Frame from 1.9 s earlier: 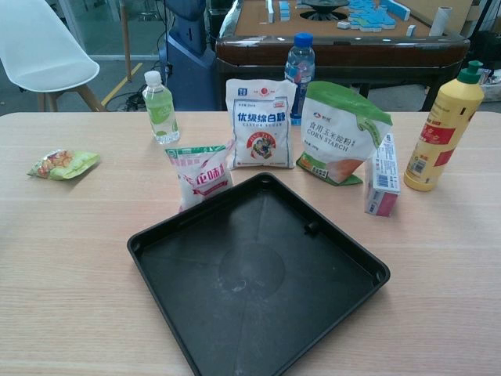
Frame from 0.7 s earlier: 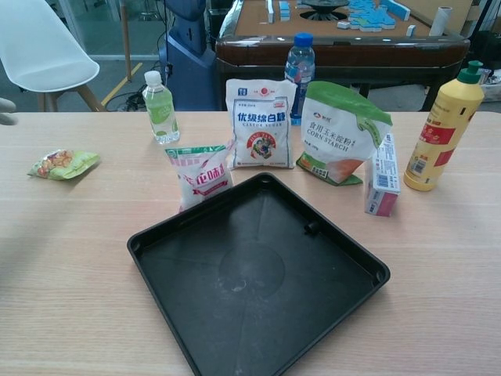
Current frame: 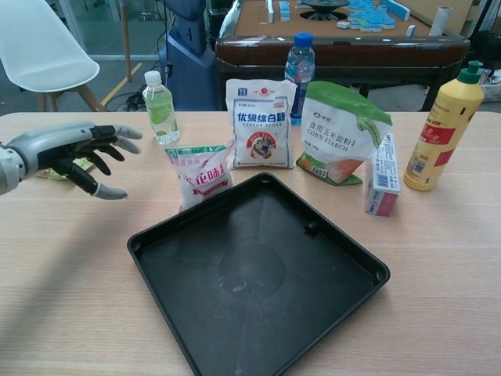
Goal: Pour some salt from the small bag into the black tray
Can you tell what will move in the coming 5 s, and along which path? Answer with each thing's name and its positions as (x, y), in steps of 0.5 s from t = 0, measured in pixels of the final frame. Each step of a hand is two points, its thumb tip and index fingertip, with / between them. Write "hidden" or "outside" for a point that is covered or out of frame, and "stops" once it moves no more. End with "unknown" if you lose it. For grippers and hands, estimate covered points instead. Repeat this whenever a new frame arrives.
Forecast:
small white and pink salt bag: (202, 178) (202, 178) (202, 178) (203, 178) (199, 178) (184, 170) (165, 156) (172, 169) (180, 199) (172, 208) (168, 208)
five-fingered robot hand: (126, 194)/(141, 136) (171, 201)/(180, 149) (200, 199)/(202, 153) (212, 194)/(209, 155) (212, 190)/(204, 157) (196, 180)/(189, 150) (176, 168)/(181, 140) (171, 169)/(191, 146) (176, 185)/(204, 164) (173, 190)/(204, 168) (170, 190)/(202, 167)

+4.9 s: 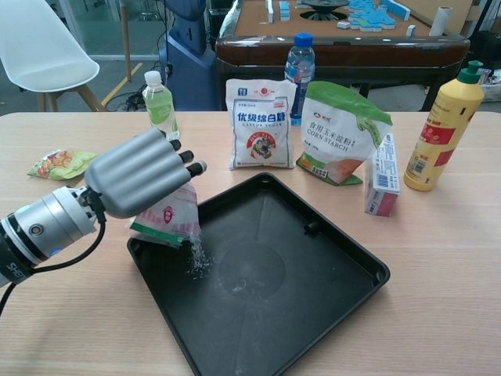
small white and pink salt bag: (166, 210) (173, 202) (166, 190) (156, 174) (148, 170) (150, 183) (159, 186) (166, 184) (173, 183) stops
five-fingered robot hand: (170, 191)/(202, 168) (171, 186)/(201, 164) (170, 194)/(190, 159) (165, 187)/(173, 150) (159, 182)/(161, 147) (160, 193)/(167, 155) (168, 198)/(177, 156) (179, 194)/(183, 152) (189, 186)/(189, 143) (184, 180)/(187, 131) (183, 177)/(186, 130)

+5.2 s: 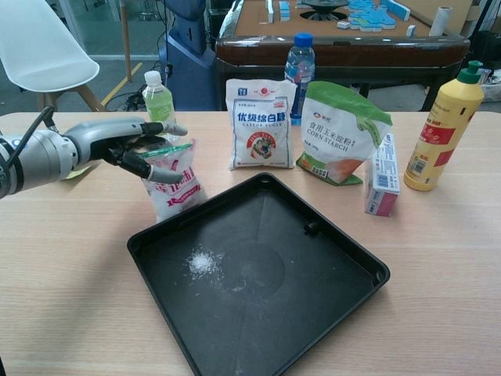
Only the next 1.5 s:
small white and pink salt bag: (173, 182) (178, 193) stops
five-fingered robot hand: (183, 178)/(187, 132) (192, 182)/(200, 130) (171, 165)/(177, 114) (89, 135)/(99, 73)

